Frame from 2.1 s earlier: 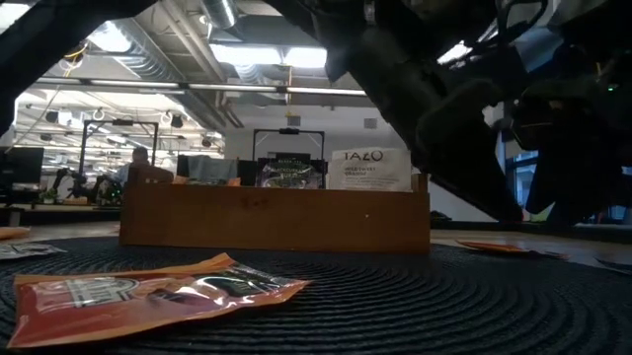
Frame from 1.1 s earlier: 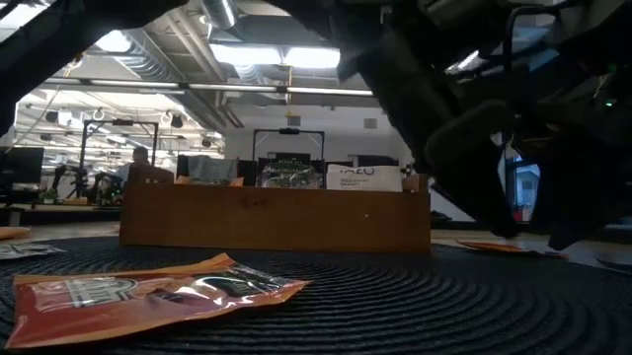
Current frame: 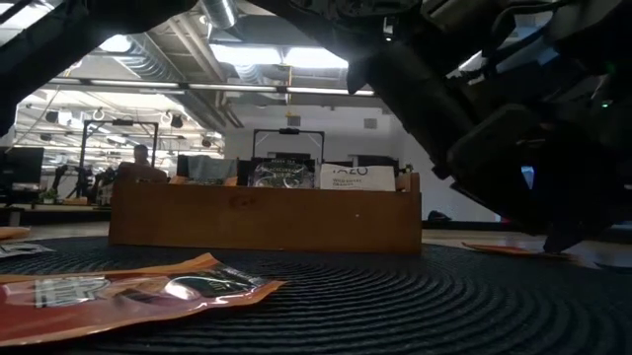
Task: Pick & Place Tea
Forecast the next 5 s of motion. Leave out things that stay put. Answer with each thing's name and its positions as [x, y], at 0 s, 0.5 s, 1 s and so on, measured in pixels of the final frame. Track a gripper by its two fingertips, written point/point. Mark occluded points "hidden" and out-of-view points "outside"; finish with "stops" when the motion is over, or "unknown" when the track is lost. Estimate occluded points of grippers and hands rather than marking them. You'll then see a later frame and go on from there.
orange tea packet: [518, 251] [518, 251] [516, 252] [521, 252] [530, 253] [536, 253] [520, 243] [472, 205] [412, 147] [352, 90] [304, 93]
robot's left gripper: [527, 231]/[535, 234] [509, 221]/[516, 225] [490, 251]/[496, 254] [495, 249]/[501, 251] [496, 248]/[503, 251] [504, 245]/[511, 248] [498, 191]/[504, 191] [428, 86]/[429, 77] [346, 63]/[349, 57] [311, 70]/[309, 61] [289, 49]/[286, 39]
robot's right gripper: [526, 232]/[547, 251] [533, 214]/[553, 227] [551, 191]/[565, 212] [558, 216]/[574, 235] [549, 233]/[569, 263] [559, 244]/[575, 266] [566, 258]/[567, 258] [503, 172]/[503, 172] [487, 111]/[487, 111] [371, 50]/[371, 50] [326, 76]/[326, 76]

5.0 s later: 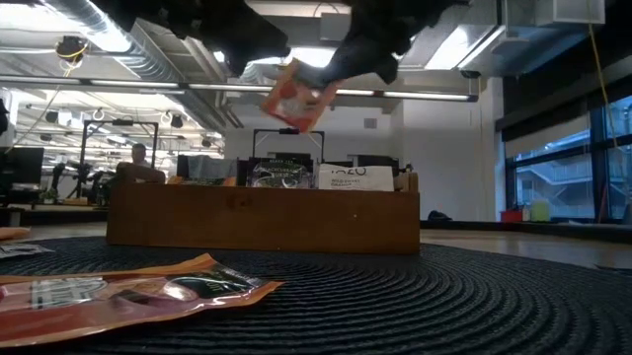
orange tea packet: [301, 96] [280, 89] [282, 93] [283, 97] [247, 92] [202, 121] [199, 151] [196, 167] [196, 180] stops
robot's left gripper: [288, 51]/[285, 41] [276, 70]/[272, 58] [280, 58]/[279, 53] [277, 67]/[277, 67] [236, 60]/[236, 59] [185, 91]/[185, 91] [189, 128]/[189, 128] [187, 138]/[187, 138] [188, 140]/[186, 134] [195, 124]/[183, 111] [184, 153]/[177, 150]
robot's right gripper: [323, 78]/[323, 78] [301, 69]/[302, 69] [303, 70]/[303, 71] [303, 71]/[304, 72] [317, 55]/[321, 64] [329, 53]/[336, 60] [326, 49]/[333, 57] [330, 55]/[337, 62] [333, 58]/[339, 65] stops

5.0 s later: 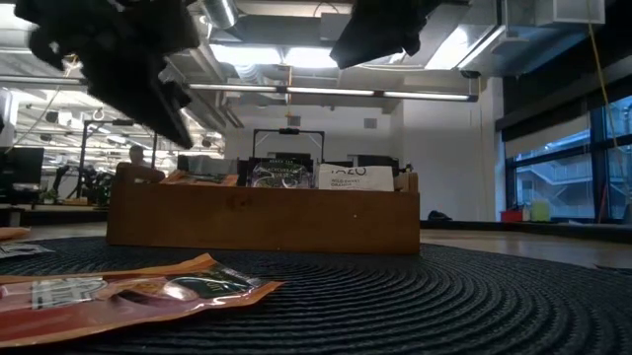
robot's left gripper: [187, 148]/[179, 144] [137, 195]/[139, 196] [143, 223]/[146, 223] [193, 231]/[198, 229] [248, 239]/[254, 237] [282, 235]/[289, 233] [293, 236]/[300, 233] [295, 234]/[302, 232] [295, 234]/[303, 231] [296, 232]/[303, 230] [303, 187]/[307, 186]
robot's right gripper: [333, 60]/[340, 66] [329, 90]/[336, 94] [340, 117]/[348, 119] [344, 132]/[352, 133] [330, 184]/[339, 186] [325, 220]/[341, 225] [316, 230]/[341, 242] [315, 233]/[337, 244] [319, 235]/[337, 244] [331, 240]/[335, 242] [335, 216]/[335, 216]

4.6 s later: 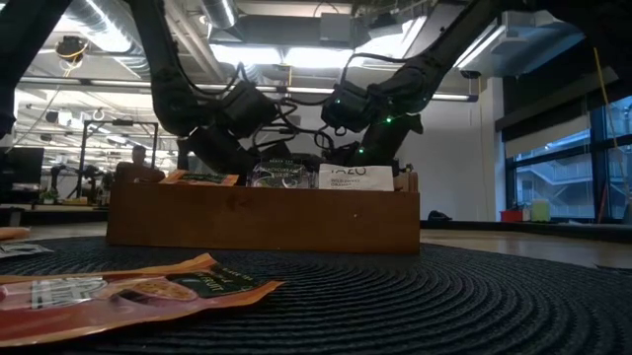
orange tea packet: hidden hidden [316, 170] [310, 162] [313, 161] [316, 161] [303, 149] [229, 92] [198, 113] [194, 140] [194, 158]
robot's left gripper: [298, 229]/[305, 226] [304, 175]/[308, 173] [310, 145]/[313, 139] [312, 143]/[308, 144] [306, 151]/[303, 154] [304, 153]/[304, 153] [291, 149]/[291, 149] [223, 55]/[223, 54] [186, 79]/[186, 79] [189, 116]/[189, 116] [200, 132]/[200, 132]
robot's right gripper: [332, 241]/[333, 241] [335, 204]/[335, 204] [324, 168]/[324, 168] [318, 160]/[318, 160] [317, 159]/[317, 159] [311, 155]/[311, 155] [317, 132]/[323, 129] [364, 117]/[371, 117] [358, 109]/[365, 111] stops

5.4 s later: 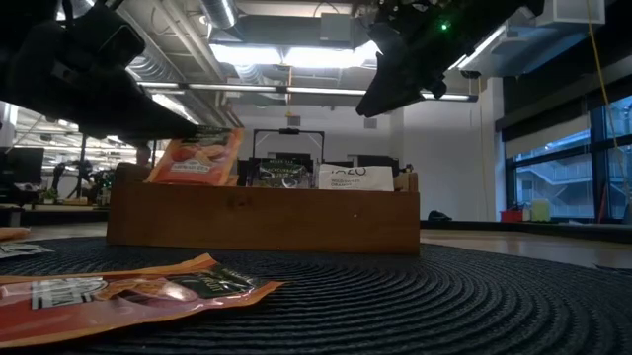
orange tea packet: [199, 157] [196, 158] [194, 154] [181, 166] [180, 170] [181, 170] [182, 169] [182, 169] [182, 169] [182, 172] [183, 177]
robot's left gripper: [193, 131]/[193, 131] [193, 133]/[193, 133] [186, 123]/[186, 123] [173, 135]/[173, 135] [171, 144]/[171, 144] [174, 145]/[171, 144] [181, 101]/[170, 97] [211, 94]/[198, 87] [213, 133]/[201, 126] [208, 147]/[195, 142] [189, 157]/[188, 157]

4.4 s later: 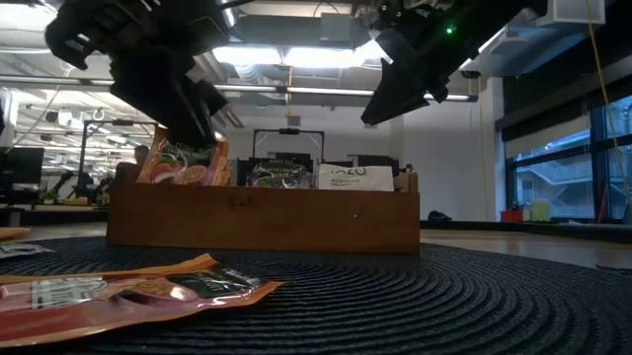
orange tea packet: [182, 171] [183, 176] [184, 182] [186, 183] [182, 184] stops
robot's left gripper: [209, 147]/[197, 141] [188, 159]/[187, 158] [188, 167]/[188, 167] [191, 165]/[190, 164] [192, 150]/[186, 148] [210, 143]/[208, 143] [196, 174]/[198, 174] [189, 224]/[192, 224] [213, 234]/[215, 233] [260, 232]/[261, 231] [289, 206]/[290, 205]
robot's right gripper: [364, 120]/[370, 122] [364, 120]/[370, 122] [364, 120]/[370, 122] [364, 120]/[370, 122] [364, 121]/[370, 123] [365, 121]/[371, 123] [365, 121]/[370, 123] [364, 124]/[371, 126] [364, 128]/[371, 129] [350, 167]/[359, 169] [337, 181]/[346, 184]

